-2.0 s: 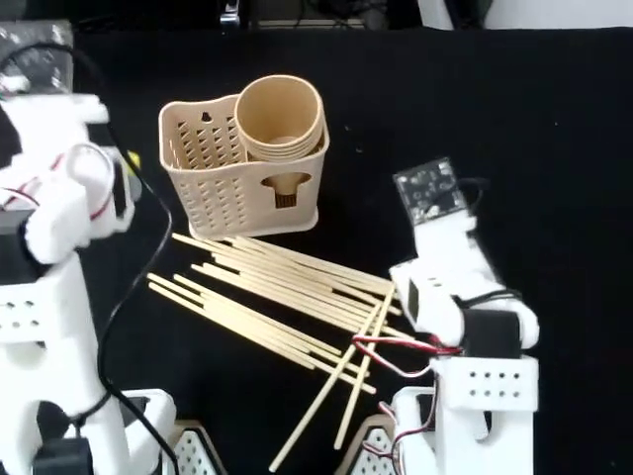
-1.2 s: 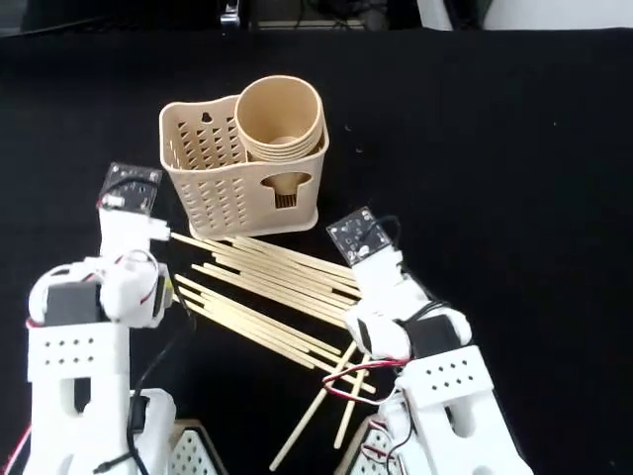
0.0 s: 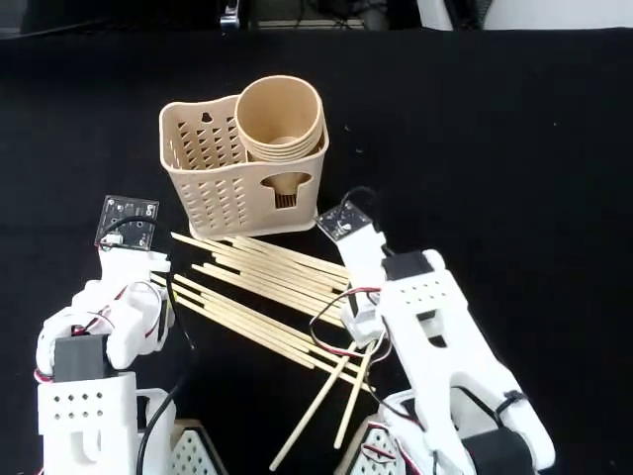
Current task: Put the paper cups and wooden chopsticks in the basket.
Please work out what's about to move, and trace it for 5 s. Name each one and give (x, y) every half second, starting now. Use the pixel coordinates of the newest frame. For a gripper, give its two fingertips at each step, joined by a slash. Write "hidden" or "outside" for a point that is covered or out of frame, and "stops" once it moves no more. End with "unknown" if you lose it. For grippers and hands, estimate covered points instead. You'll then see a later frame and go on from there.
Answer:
wooden chopstick: (326, 386) (326, 386) (324, 386) (324, 386) (324, 388) (325, 393) (330, 394) (336, 394) (336, 387) stops
wooden chopstick: (365, 364) (362, 366) (360, 366) (360, 366) (360, 366) (362, 364) (357, 365) (351, 367) (361, 367) stops
right gripper: (364, 338)/(386, 328) (360, 333)/(385, 322) (353, 330)/(379, 317) (351, 333)/(378, 319) (352, 334)/(379, 321) (354, 334)/(378, 322) (351, 334)/(371, 324) (348, 332)/(364, 325) (344, 319)/(368, 308) (341, 327)/(368, 313) (333, 336)/(363, 321)

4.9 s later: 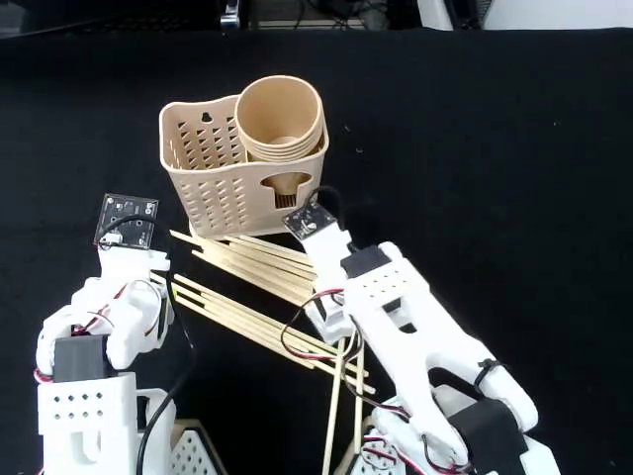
wooden chopstick: (336, 387) (336, 387) (335, 387) (337, 388) (339, 389) (349, 379) (371, 382) (391, 395) stops
wooden chopstick: (361, 367) (355, 368) (348, 370) (346, 370) (346, 370) (357, 350) (365, 321) (368, 300) (365, 292) (361, 286) (361, 286)
right gripper: (333, 336)/(364, 321) (333, 336)/(358, 323) (333, 336)/(352, 326) (334, 335)/(349, 327) (334, 335)/(347, 327) (346, 311)/(357, 305) (359, 283)/(374, 277) (372, 269)/(392, 262) (398, 282)/(420, 277) (413, 314)/(436, 311) (420, 334)/(444, 333)

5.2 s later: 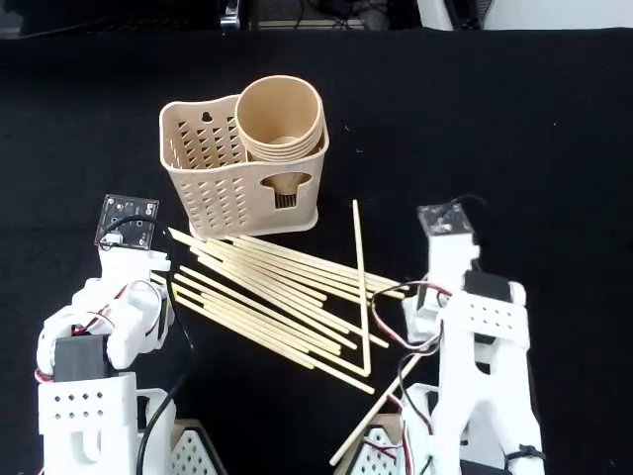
wooden chopstick: (388, 395) (388, 395) (388, 395) (389, 385) (396, 336) (393, 300) (390, 284) (384, 279) (382, 285) (388, 295) (388, 295)
right gripper: (422, 336)/(447, 336) (424, 336)/(446, 337) (424, 333)/(442, 334) (416, 316)/(427, 317) (406, 283)/(415, 283) (393, 257)/(402, 256) (387, 242)/(397, 241) (378, 233)/(388, 232) (370, 237)/(383, 235) (366, 247)/(386, 244) (359, 248)/(383, 245)

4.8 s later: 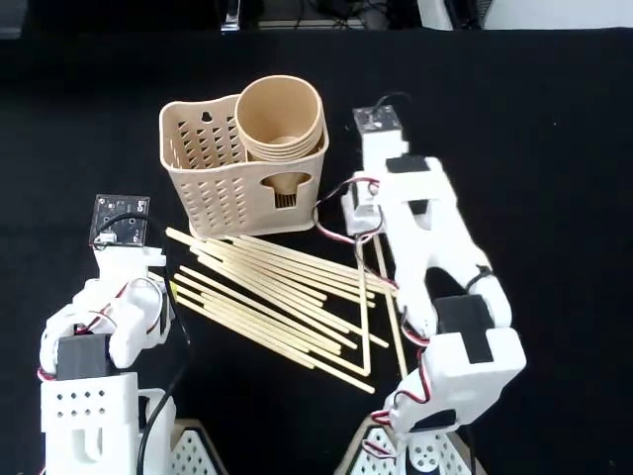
wooden chopstick: (388, 295) (388, 296) (383, 294) (389, 281) (411, 246) (392, 188) (311, 110) (233, 74) (183, 74) (195, 105) (191, 149)
wooden chopstick: (361, 286) (362, 286) (371, 284) (382, 272) (404, 238) (386, 180) (307, 104) (231, 71) (183, 71) (197, 103) (196, 147)
right gripper: (360, 245)/(384, 242) (356, 251)/(382, 248) (364, 249)/(377, 247) (374, 233)/(385, 232) (399, 188)/(410, 187) (383, 124)/(396, 122) (304, 49)/(320, 45) (215, 9)/(230, 4) (158, 10)/(172, 5) (170, 57)/(196, 46) (191, 42)/(226, 24)

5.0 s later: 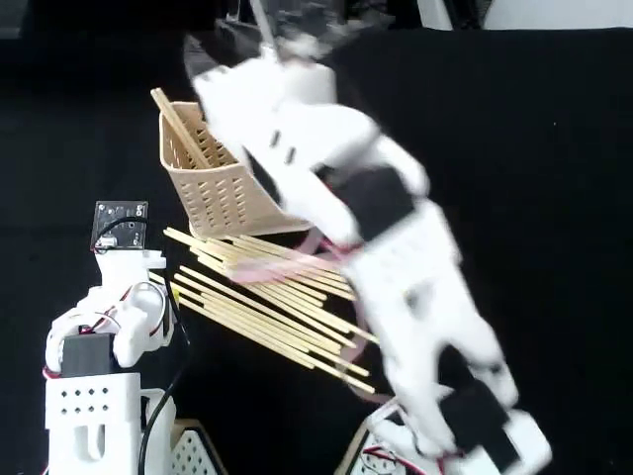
wooden chopstick: (230, 326) (230, 326) (230, 326) (230, 326) (230, 326) (227, 335) (222, 348) (222, 346) (223, 344) (222, 338) (225, 347)
wooden chopstick: (289, 350) (289, 350) (289, 350) (289, 350) (289, 350) (289, 357) (290, 367) (290, 367) (290, 367) (292, 362) (305, 369)
left gripper: (133, 308)/(146, 308) (148, 309)/(162, 310) (180, 307)/(194, 310) (193, 311)/(212, 314) (199, 311)/(221, 313) (198, 314)/(220, 319) (199, 326)/(217, 342) (208, 323)/(221, 351) (213, 321)/(224, 355) (216, 319)/(223, 342) (227, 333)/(230, 349)
right gripper: (191, 42)/(226, 24) (427, 134)/(453, 134) (424, 253)/(441, 256) (421, 285)/(436, 287) (419, 291)/(433, 293) stops

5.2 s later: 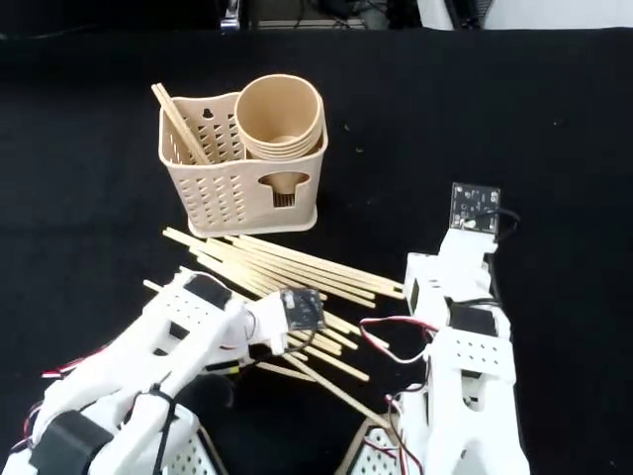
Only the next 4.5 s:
wooden chopstick: (228, 356) (236, 357) (245, 358) (257, 359) (264, 364) (264, 364) (263, 360) (259, 353) (256, 336) (257, 346)
wooden chopstick: (313, 375) (312, 375) (310, 374) (310, 374) (310, 374) (308, 375) (308, 365) (302, 339) (288, 317) (292, 328)
wooden chopstick: (225, 321) (225, 321) (225, 321) (225, 321) (225, 321) (225, 324) (226, 333) (229, 338) (226, 328) (227, 333)
wooden chopstick: (285, 338) (285, 338) (285, 338) (285, 338) (285, 338) (285, 338) (284, 333) (283, 317) (268, 300) (278, 308)
left gripper: (233, 343)/(235, 358) (241, 347)/(242, 360) (249, 351)/(250, 362) (257, 354)/(257, 363) (252, 334)/(257, 371) (245, 334)/(252, 368) (241, 337)/(247, 363) (241, 340)/(244, 354) (233, 324)/(238, 338) (230, 322)/(237, 346)

